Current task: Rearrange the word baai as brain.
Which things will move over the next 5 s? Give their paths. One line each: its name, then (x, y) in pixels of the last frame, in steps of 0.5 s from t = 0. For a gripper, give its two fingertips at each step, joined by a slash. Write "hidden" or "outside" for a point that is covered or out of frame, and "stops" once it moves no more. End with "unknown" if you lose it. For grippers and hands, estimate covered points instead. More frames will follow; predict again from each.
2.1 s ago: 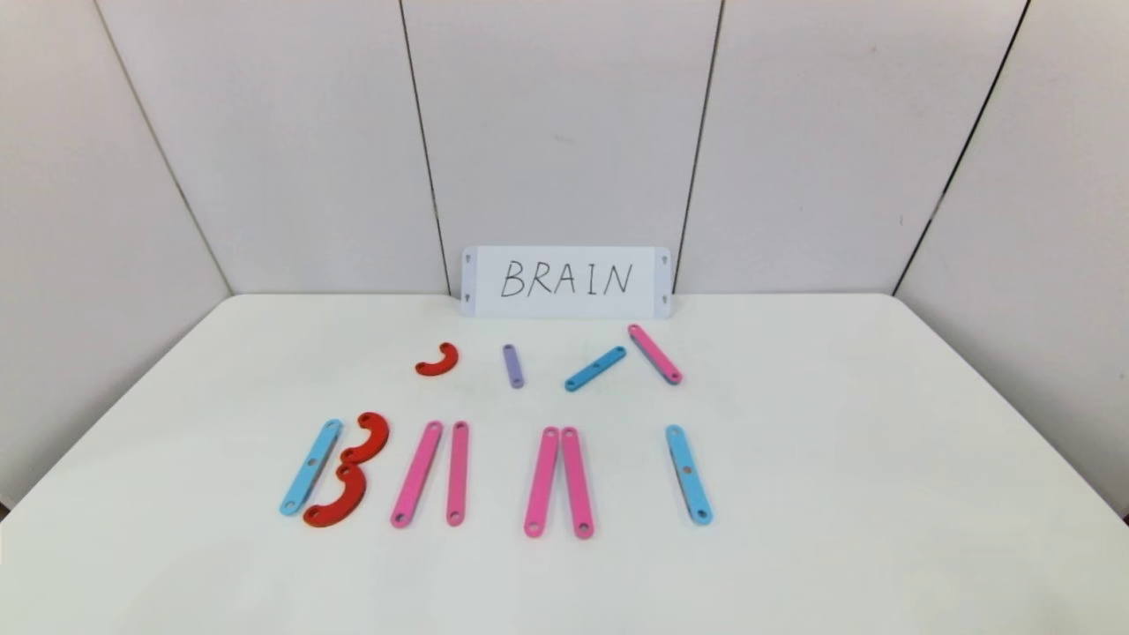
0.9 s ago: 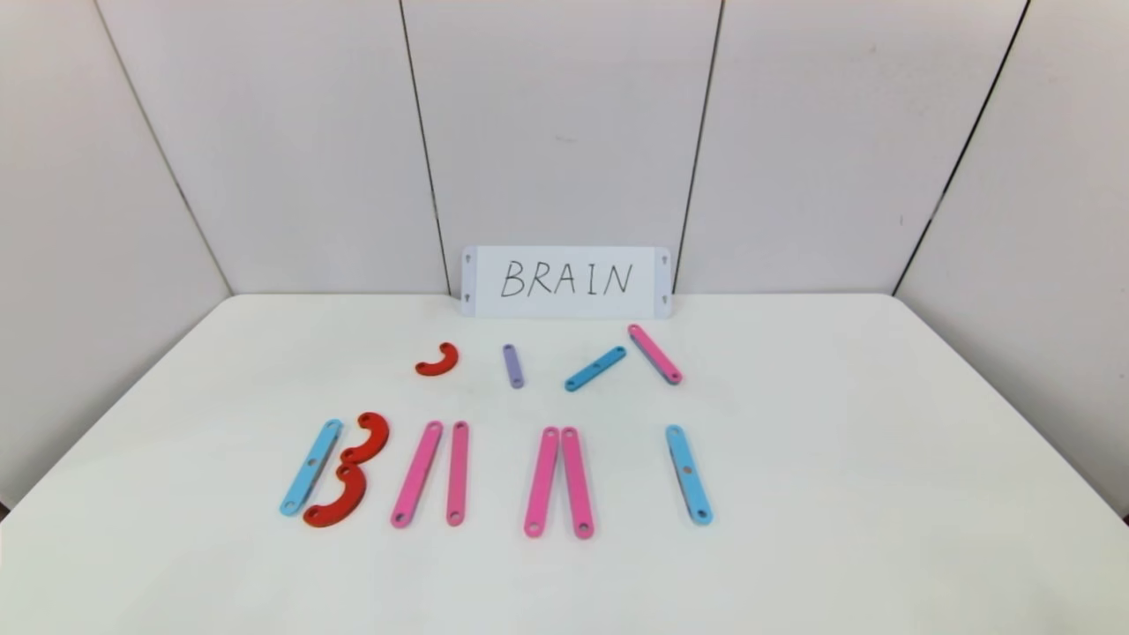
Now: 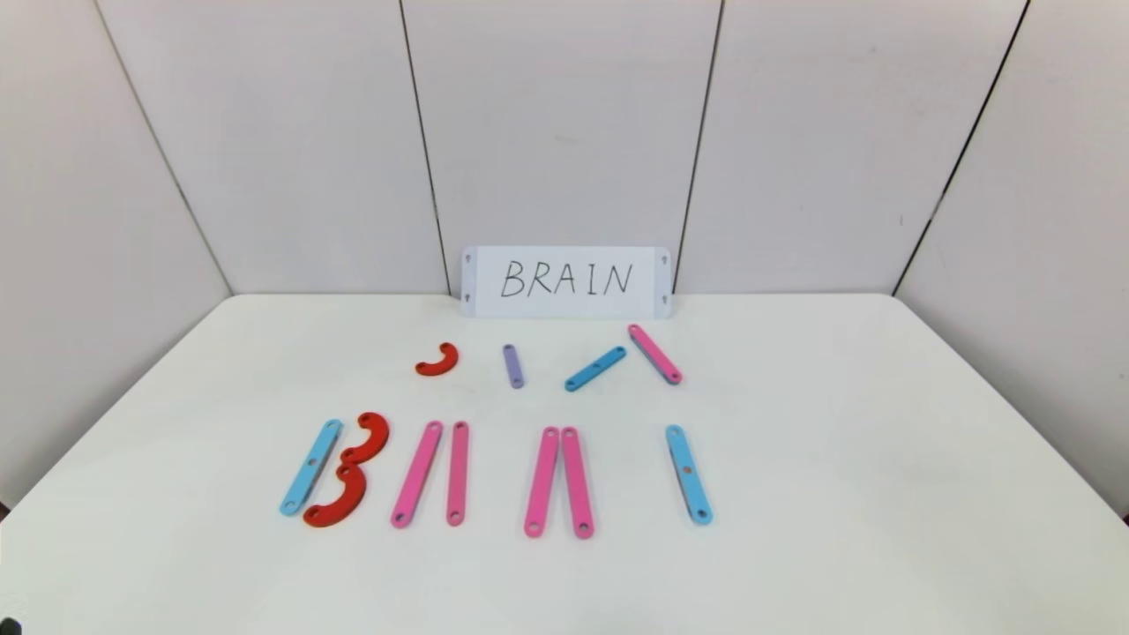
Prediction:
wide pink stick: (416, 474) (416, 474) (416, 474) (416, 474) (416, 474) (416, 474) (416, 474) (415, 474) (413, 474) (411, 473) (408, 444)
robot's left gripper: outside/(12, 631) outside/(39, 444) (66, 302)/(178, 313) (212, 315)/(298, 329) (303, 377)/(379, 400) (339, 409)/(412, 436) (357, 434)/(427, 465) (370, 446)/(440, 476) (377, 455)/(441, 482) (402, 469)/(421, 476) (408, 460)/(418, 464)
robot's right gripper: outside outside (1046, 303)/outside (853, 290)/(932, 282) (796, 324)/(869, 312) (765, 301)/(835, 290) (756, 318)/(826, 307) (752, 322)/(821, 310) stops

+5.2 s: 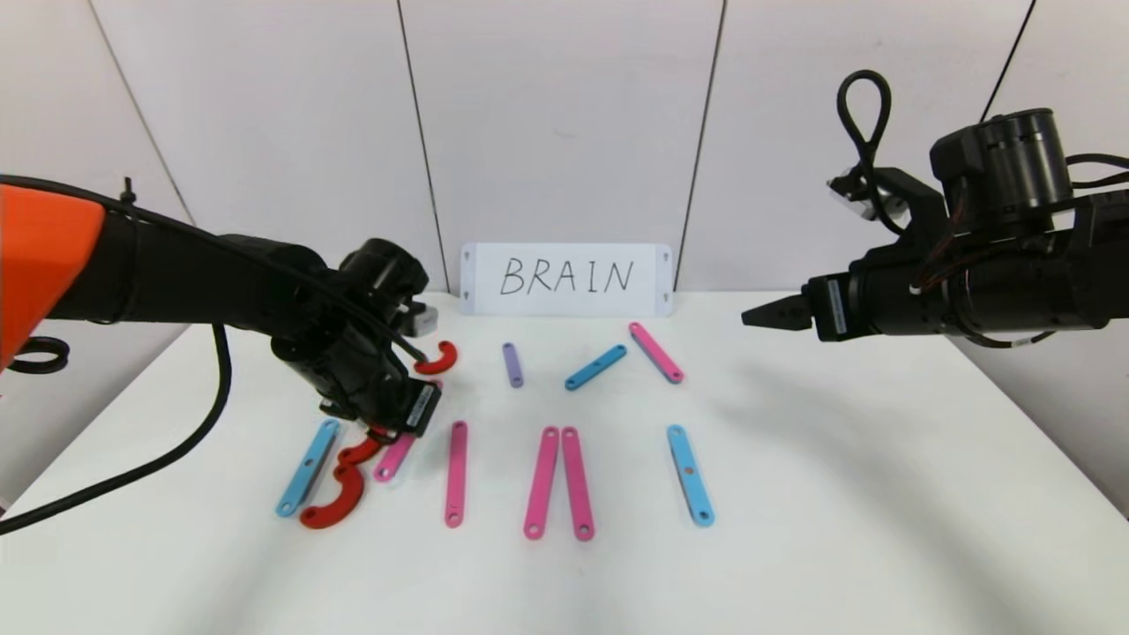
wide pink stick: (407, 432) (380, 351) (376, 344) (379, 357) (383, 360) (386, 362) (386, 362) (386, 362) (386, 362) hidden hidden
robot's left gripper: (406, 428)/(417, 430) (376, 350)/(388, 350) (370, 346)/(381, 345) (376, 357)/(386, 357) (378, 352)/(388, 351) (373, 354)/(396, 351) (351, 352)/(413, 346) (354, 378)/(426, 378) (365, 428)/(448, 435) (391, 451)/(474, 460) (406, 457)/(483, 466)

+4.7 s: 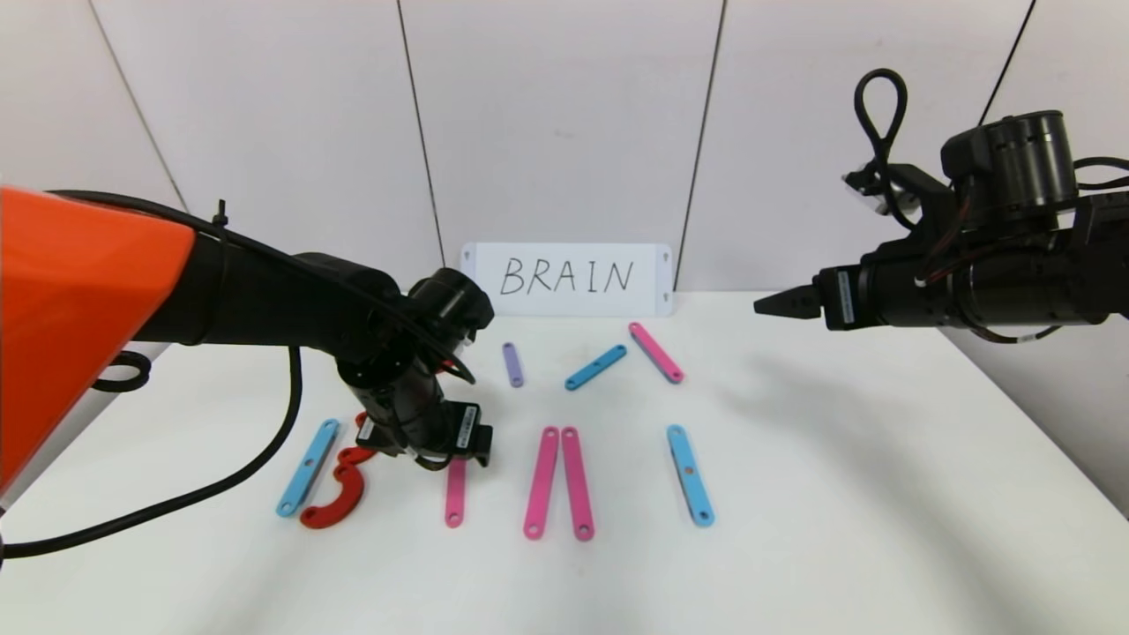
narrow pink stick: (457, 473) (456, 473) (448, 473) (451, 460) (469, 408) (509, 378) (558, 376) (601, 387) (621, 401) (630, 405) (630, 408)
robot's left gripper: (399, 452)/(481, 461) (419, 460)/(475, 466) (447, 467)/(458, 468) (447, 461)/(458, 462) (464, 395)/(475, 395) (509, 353)/(520, 353) (555, 364)/(565, 365) (600, 371)/(610, 372) (619, 383)/(628, 385) (615, 383)/(642, 387) (596, 381)/(663, 391)
robot's right gripper: (762, 314)/(831, 306) (762, 315)/(831, 307) (762, 317)/(831, 308) (762, 317)/(831, 308) (769, 313)/(839, 306) (783, 299)/(855, 293) (794, 288)/(867, 282) (800, 283)/(874, 278) stops

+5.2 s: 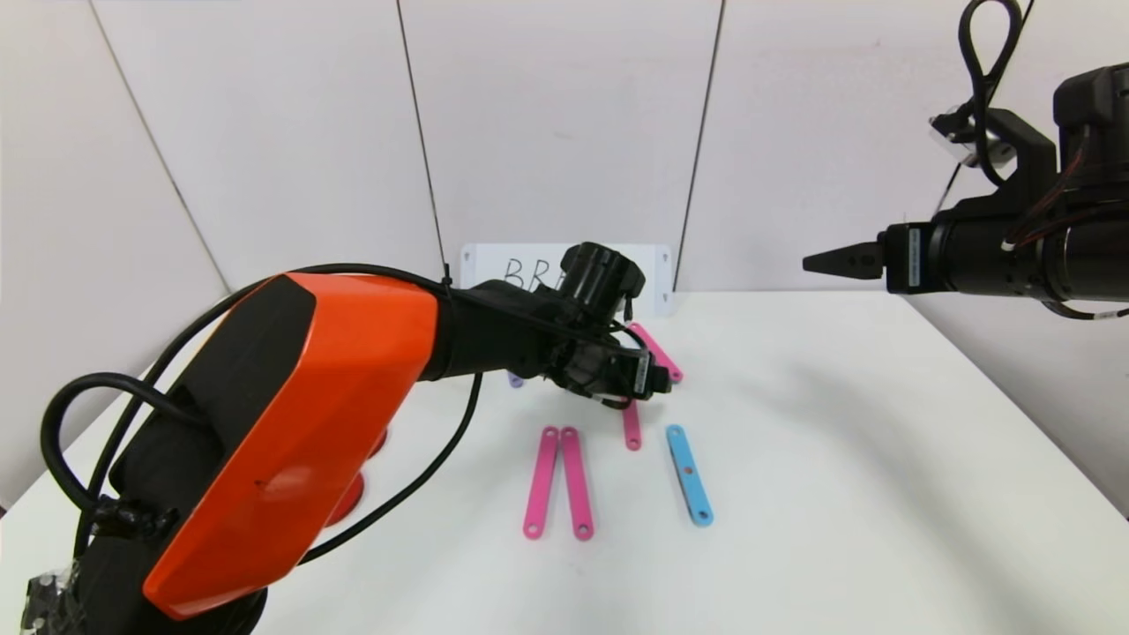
wide pink stick: hidden (386, 362) (386, 362) (387, 362) (387, 363) (388, 363) (388, 363) (384, 363) (381, 360) (388, 374) (399, 407)
robot's left gripper: (595, 376)/(665, 386) (545, 332)/(614, 339) (456, 309)/(523, 312) (397, 324)/(464, 324) (366, 337)/(433, 335) (349, 348)/(416, 345) (352, 357)/(412, 353) (376, 359)/(390, 358) (375, 360)/(386, 359) (384, 370)/(395, 369) (396, 413)/(409, 412)
robot's right gripper: (809, 273)/(883, 269) (812, 270)/(886, 267) (799, 286)/(872, 281) (793, 295)/(865, 290) (791, 298)/(863, 293) stops

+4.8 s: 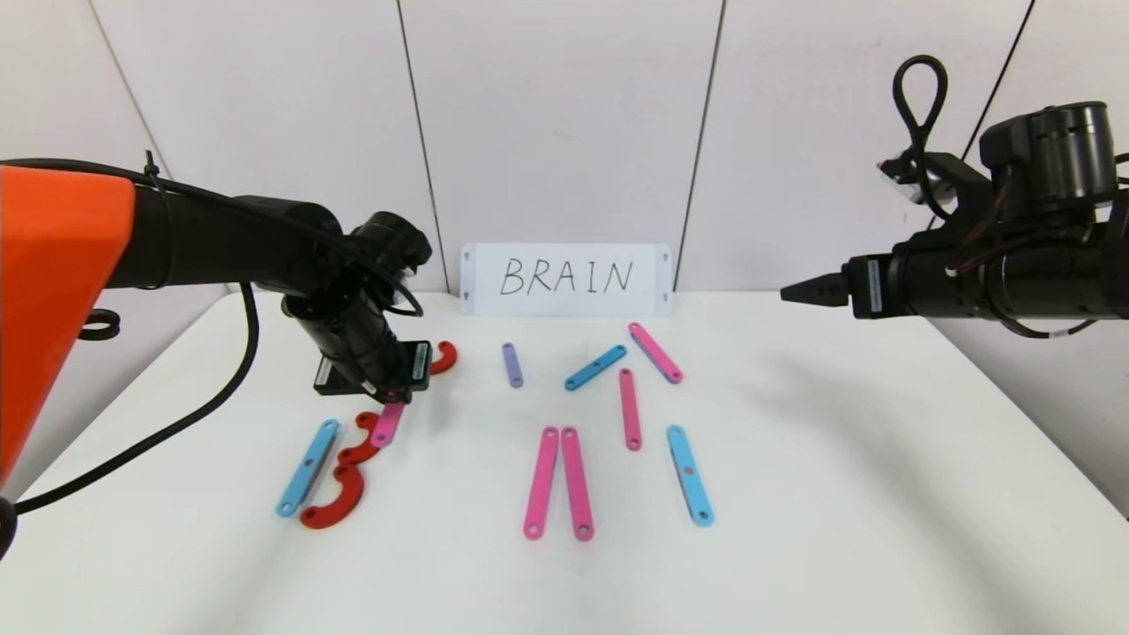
wide pink stick: (395, 399) (404, 420) (413, 442) (422, 462) stops
robot's left gripper: (390, 398)/(403, 397) (404, 432)/(417, 432) (413, 448)/(425, 448) (417, 455)/(430, 455) (420, 456)/(432, 456) (419, 456)/(435, 456) (395, 455)/(461, 453) (398, 417)/(477, 415) (395, 357)/(466, 364) (409, 353)/(473, 361) (411, 357)/(473, 364)

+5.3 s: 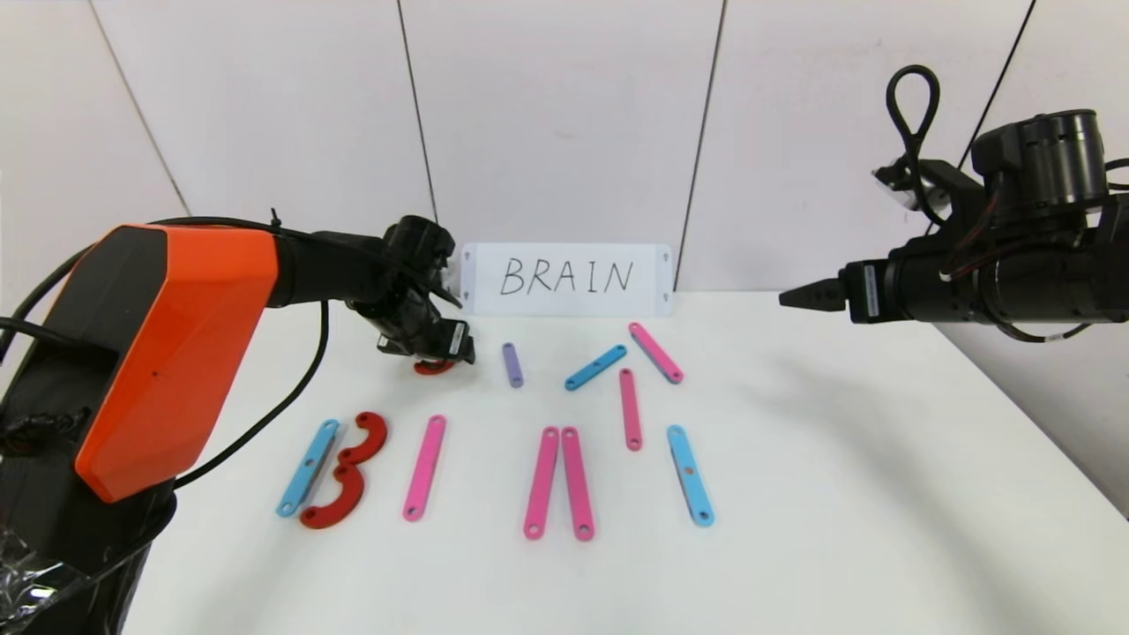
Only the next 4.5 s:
small red curved piece: (437, 360) (434, 362) (434, 362) (443, 370) (452, 378) (461, 388) (473, 407) (466, 422) (468, 429) (471, 434)
robot's left gripper: (418, 354)/(471, 360) (440, 360)/(450, 361) (440, 361)/(449, 363) (440, 348)/(449, 349) (452, 354)/(462, 354) (467, 378)/(477, 377) (476, 398)/(487, 396) (471, 414)/(482, 413) (473, 420)/(484, 418) (468, 422)/(494, 418)

